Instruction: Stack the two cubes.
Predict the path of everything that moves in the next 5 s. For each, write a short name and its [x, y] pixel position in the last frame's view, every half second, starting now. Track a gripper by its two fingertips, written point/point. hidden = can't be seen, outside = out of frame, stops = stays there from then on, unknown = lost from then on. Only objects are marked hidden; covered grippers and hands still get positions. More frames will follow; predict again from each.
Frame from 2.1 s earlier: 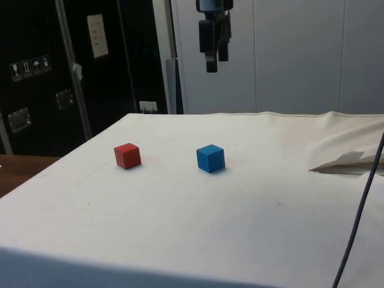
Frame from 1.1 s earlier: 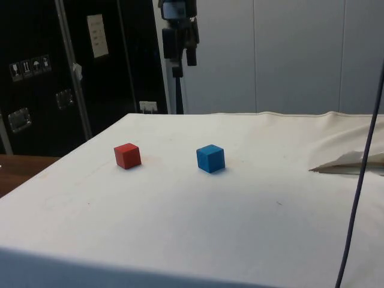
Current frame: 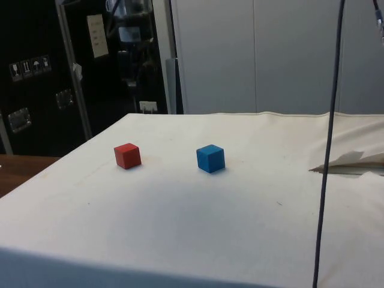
black robot gripper: [134, 94]/[151, 82] [119, 106]/[137, 95] [110, 123]/[128, 111] [109, 135]/[131, 123] [109, 145]/[134, 133] [109, 150]/[136, 138] [109, 152]/[138, 140] [108, 154]/[137, 142] [112, 155]/[141, 143] [115, 158]/[143, 147] [118, 160]/[141, 150]

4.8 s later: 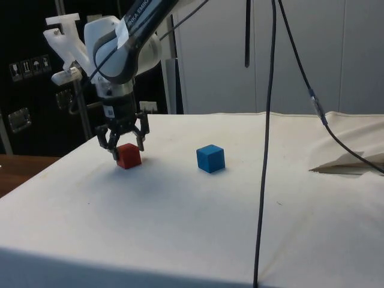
red cube: [128, 156] [131, 155] [131, 137] [133, 118] [138, 104] [148, 95] [154, 94] [157, 96] [161, 97] [165, 99] [176, 100]
black robot gripper: [117, 160]/[142, 150] [121, 160]/[139, 149] [121, 142]/[139, 131] [122, 124]/[140, 113] [127, 109]/[146, 98] [136, 101]/[156, 90] [143, 101]/[161, 89] [146, 102]/[164, 90] [149, 104]/[167, 92] [154, 106]/[172, 93] [165, 108]/[182, 94]

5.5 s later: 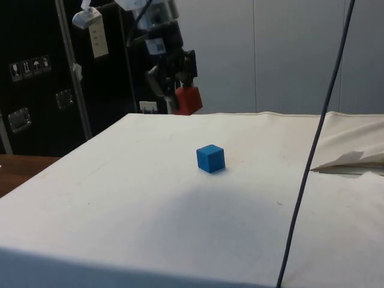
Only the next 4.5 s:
red cube: [187, 101] [191, 113] [195, 125] [199, 128] [206, 132] [208, 137] stops
black robot gripper: [175, 109]/[192, 95] [180, 121]/[196, 107] [185, 131]/[199, 118] [188, 135]/[203, 122] [196, 139]/[210, 126] [198, 144]/[212, 130] [196, 145]/[215, 131] [192, 142]/[215, 128] [189, 124]/[211, 110] [186, 110]/[206, 97]

